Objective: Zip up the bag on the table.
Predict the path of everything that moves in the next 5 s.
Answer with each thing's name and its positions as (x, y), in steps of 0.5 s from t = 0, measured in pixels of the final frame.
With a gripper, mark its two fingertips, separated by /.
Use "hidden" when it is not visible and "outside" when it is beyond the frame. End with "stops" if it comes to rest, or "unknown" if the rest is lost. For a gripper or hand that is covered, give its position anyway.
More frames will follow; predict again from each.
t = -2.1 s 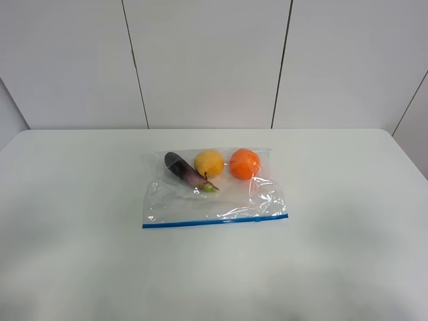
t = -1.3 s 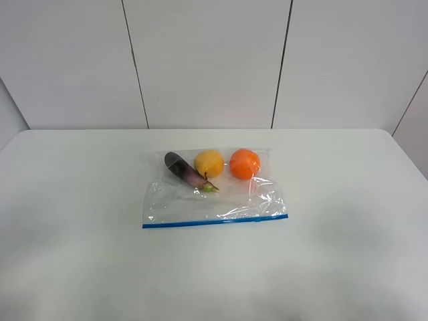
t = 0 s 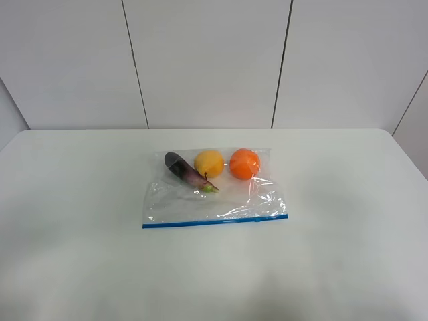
right gripper: outside (406, 173)/(409, 160) (388, 178)/(392, 164) (355, 189)/(361, 171) (330, 201)/(336, 183) (314, 203)/(323, 185) (306, 212)/(315, 193) (308, 198)/(320, 181) (302, 196)/(316, 180) (291, 204)/(307, 189) (283, 213)/(300, 199)

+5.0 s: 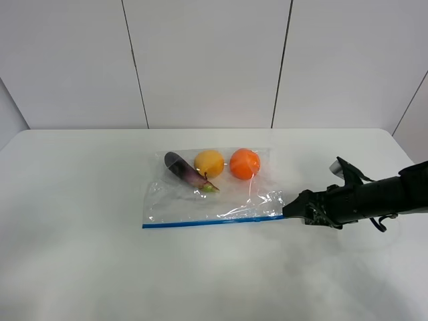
clear zip bag with blue zipper holding fruit: (214, 188) (214, 188) (214, 188) (214, 188) (206, 185) (205, 184) (204, 181) (204, 174) (204, 166) (205, 159) (207, 159)
right gripper: (283, 213)/(300, 199) (277, 211)/(295, 199) (278, 213)/(293, 200) (283, 215)/(292, 201) (267, 219)/(269, 207) (265, 217)/(268, 207) (266, 212)/(269, 202) (267, 200)/(270, 193) (269, 187)/(270, 183) (271, 175)/(271, 171) (273, 173)/(274, 169)

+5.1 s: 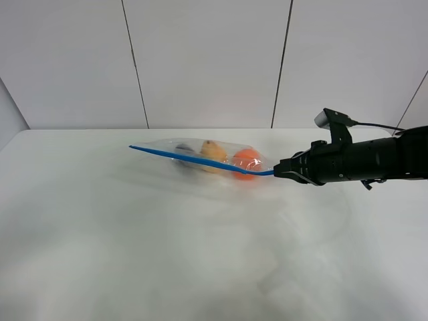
left gripper: outside outside outside outside (2, 104)/(1, 99) (24, 106)/(23, 101) (70, 115)/(69, 109) (122, 134)/(122, 128) (157, 153)/(158, 146) (170, 163)/(171, 157) (196, 187)/(191, 175)

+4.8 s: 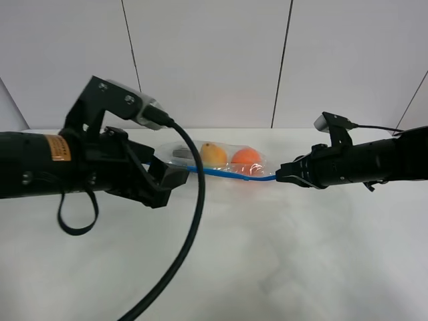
left gripper: (186, 179)/(187, 173) (207, 195)/(194, 178) (236, 208)/(217, 181) (250, 210)/(230, 180) (264, 221)/(243, 184) (269, 224)/(250, 184) (274, 217)/(258, 179) (269, 209)/(257, 174) (260, 197)/(250, 168) (259, 194)/(250, 169) (257, 190)/(251, 170)
right gripper: (276, 177)/(276, 174) (276, 178)/(276, 175) (276, 180)/(277, 176) (276, 180)/(277, 177) (276, 180)/(277, 177) (277, 180)/(277, 177) (277, 185)/(278, 181) (276, 187)/(277, 183) (276, 185)/(277, 182) (279, 182)/(280, 179) (282, 178)/(282, 175)

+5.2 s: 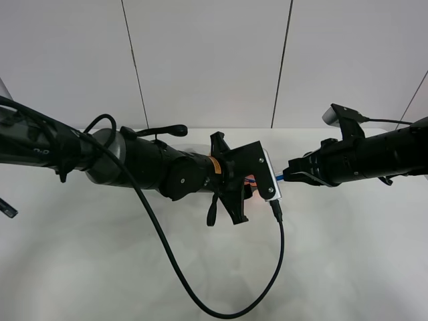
left gripper: (257, 188)/(251, 170) (255, 179)/(253, 175) (255, 179)/(254, 175) (255, 178)/(255, 174) (256, 177)/(255, 173) (258, 176)/(256, 172) (262, 178)/(261, 173) (266, 185)/(265, 176) (266, 186)/(264, 177) (261, 181)/(260, 175) (253, 175)/(253, 171)

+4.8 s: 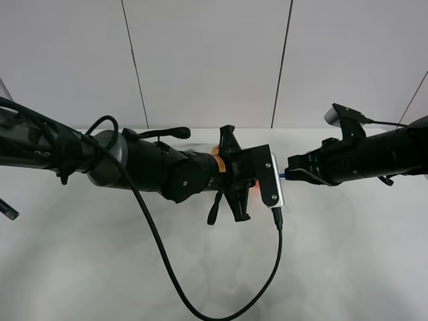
left gripper: (257, 177)/(257, 173) (247, 173)/(247, 169) (233, 168)/(232, 164) (217, 163)/(216, 159) (201, 159)/(200, 155) (190, 156)/(190, 152) (183, 154)/(182, 150) (178, 153)/(177, 149) (178, 152)/(177, 148) (175, 154)/(171, 144) (177, 156)/(167, 141)

